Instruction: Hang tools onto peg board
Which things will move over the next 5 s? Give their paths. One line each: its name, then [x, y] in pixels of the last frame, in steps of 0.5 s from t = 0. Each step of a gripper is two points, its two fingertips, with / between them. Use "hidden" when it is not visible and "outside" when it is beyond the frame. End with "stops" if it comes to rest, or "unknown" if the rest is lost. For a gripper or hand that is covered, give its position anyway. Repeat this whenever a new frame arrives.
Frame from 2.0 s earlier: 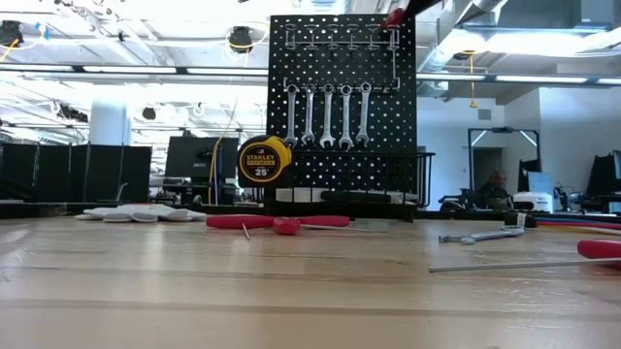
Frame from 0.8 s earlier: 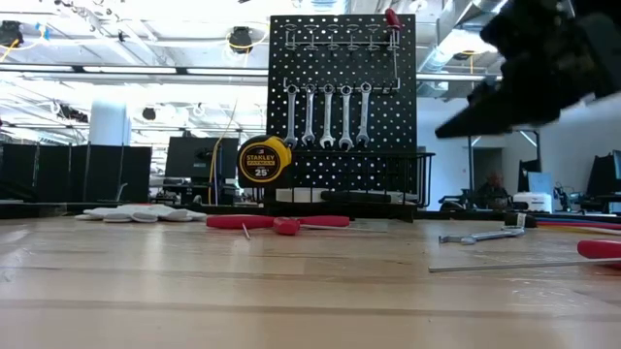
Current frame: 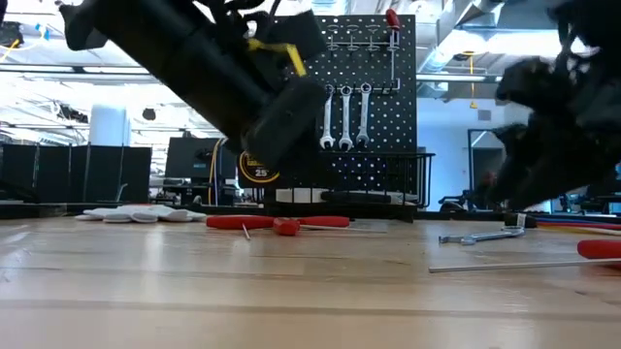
large silver combination wrench: [482, 236] [486, 230] [466, 237] [473, 233] [480, 229] [479, 228] [479, 228] [487, 236] [493, 242] [490, 242] [481, 240]
robot's left gripper: [328, 178]/[339, 184] [354, 163]/[367, 165] [398, 197]/[413, 189] [419, 236]/[443, 225] [433, 223]/[458, 209] [431, 223]/[456, 205] [434, 226]/[460, 203] [468, 247]/[495, 223] [481, 246]/[513, 225] [468, 231]/[497, 212] [430, 209]/[457, 199]
robot's right gripper: [507, 205]/[489, 198] [515, 230]/[498, 229] [505, 228]/[489, 228] [505, 228]/[489, 228] [502, 231]/[487, 230] [502, 231]/[487, 231] [500, 229]/[485, 228] [486, 209]/[471, 211] [483, 204]/[478, 205] [477, 229]/[476, 229] [478, 210]/[478, 210]

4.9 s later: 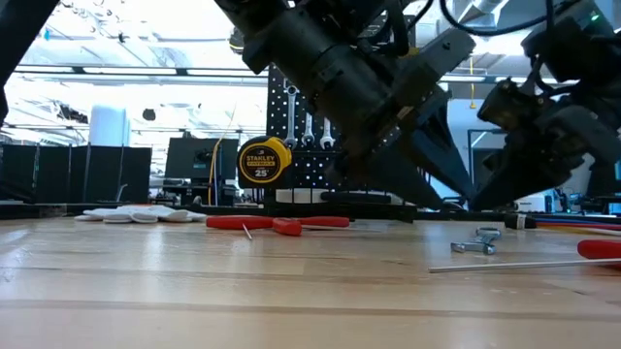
large silver combination wrench: [478, 242] [494, 232] [499, 230] [497, 230] [479, 228] [475, 228] [452, 227] [428, 226] [398, 222] [360, 214] [309, 166]
robot's left gripper: [437, 205]/[464, 193] [428, 208]/[454, 199] [427, 228]/[464, 203] [453, 268]/[498, 229] [434, 269]/[475, 242] [410, 231]/[453, 224] [435, 211]/[483, 206] [387, 235]/[427, 249] [380, 267]/[392, 274] [354, 238]/[356, 241] [293, 147]/[296, 149]
robot's right gripper: [472, 206]/[471, 206] [480, 235]/[479, 235] [481, 240]/[480, 240] [467, 231]/[466, 231] [454, 246]/[454, 246] [451, 245]/[450, 245] [447, 243]/[447, 243] [448, 242]/[448, 242] [446, 237]/[446, 237] [458, 220]/[457, 219] [455, 171]/[454, 173]

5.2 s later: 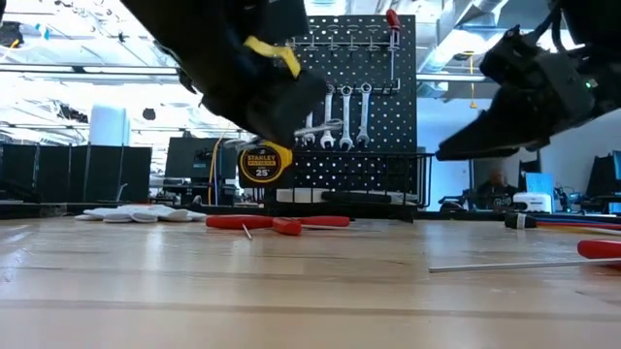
large silver combination wrench: [285, 136] [317, 65] [346, 16] [369, 51] [388, 72] [402, 77] [422, 90] [422, 92] [427, 88] [428, 85] [402, 80]
robot's left gripper: [287, 142]/[290, 144] [374, 39]/[376, 34] outside [383, 5]/outside [352, 129]/[359, 120] [356, 130]/[362, 118] [395, 169]/[411, 157] [423, 152]/[443, 142] [386, 188]/[400, 187] [410, 153]/[427, 146] [399, 156]/[400, 156]
robot's right gripper: [440, 149]/[436, 155] [426, 134]/[406, 143] outside outside [404, 33]/[403, 35] [402, 42]/[401, 44] [425, 83]/[424, 85] [417, 57]/[416, 59] [436, 60]/[434, 62] [430, 42]/[428, 45] [437, 56]/[430, 64]

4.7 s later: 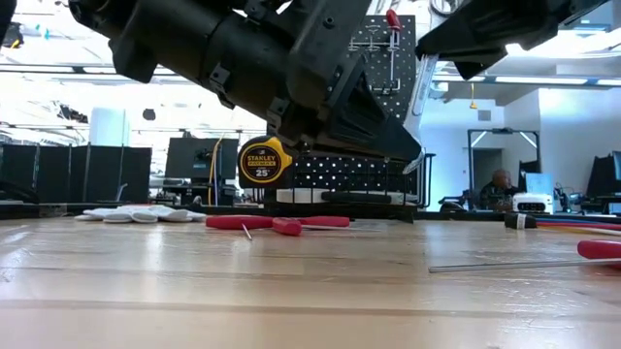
large silver combination wrench: [423, 83] [387, 78] [379, 22] [379, 23] [393, 14] [393, 71] [400, 92] [397, 103] [388, 112] [385, 116] [382, 120]
robot's left gripper: [411, 156]/[415, 155] [390, 134]/[391, 133] [396, 66]/[396, 65] [397, 69]/[398, 66] [382, 123]/[388, 115] [378, 134]/[385, 125] [376, 142]/[383, 134] [376, 144]/[383, 137] [374, 152]/[381, 146] stops
robot's right gripper: [429, 45]/[427, 48] [452, 85]/[436, 96] [404, 24]/[386, 52] [373, 45]/[370, 51] [388, 20]/[388, 22] [385, 95]/[385, 96] [400, 111]/[400, 112] [397, 113]/[397, 114] [386, 123]/[386, 124] [390, 126]/[391, 129] [399, 121]/[404, 132]

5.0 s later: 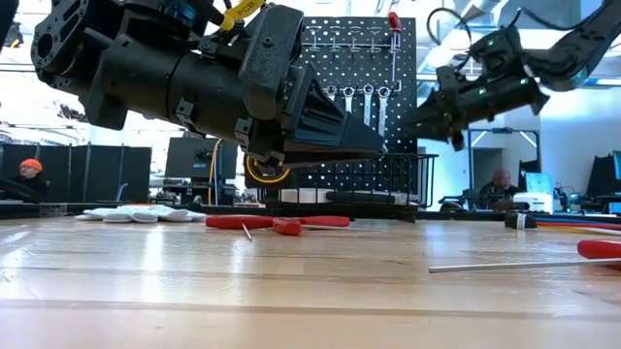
long red T-handle hex key: [568, 257] [568, 257] [568, 257] [566, 257] [560, 258] [516, 247] [422, 241] [376, 243] [380, 243] [391, 241] [399, 227]
robot's left gripper: [374, 152]/[381, 145] [374, 151]/[381, 144] [398, 141]/[407, 141] [398, 145]/[407, 145] [394, 152]/[403, 152] [393, 154]/[402, 154] [389, 161]/[398, 162] [374, 170]/[382, 172] [352, 222]/[355, 226] [317, 173]/[326, 178] [318, 167]/[325, 172]
robot's right gripper: [399, 121]/[404, 132] [410, 62]/[408, 72] outside outside [538, 204]/[518, 206] outside [514, 164]/[497, 168] [434, 214]/[404, 206] [437, 243]/[416, 241] [590, 237]/[530, 240] [394, 212]/[369, 209]

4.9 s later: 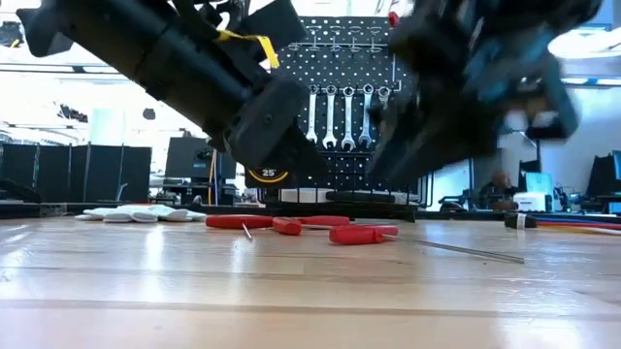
long red T-handle hex key: [400, 240] [397, 175] [393, 110] [390, 45] [394, 51] [377, 135] [359, 224] [361, 224] [367, 223] [438, 230] [475, 234]
robot's left gripper: [317, 166]/[325, 171] [317, 168]/[325, 173] [302, 163]/[309, 169] [356, 126]/[365, 128] [398, 97]/[414, 85] [385, 124]/[402, 115] [314, 150]/[327, 153] [307, 158]/[321, 161] stops
robot's right gripper: [399, 185]/[375, 182] [383, 276]/[359, 266] [371, 215]/[366, 208] [399, 47]/[398, 39] [400, 43]/[401, 30] [404, 48]/[404, 46] [383, 138]/[379, 131] [367, 201]/[369, 197] [352, 215]/[355, 214] [406, 168]/[399, 170] [455, 216]/[433, 209]

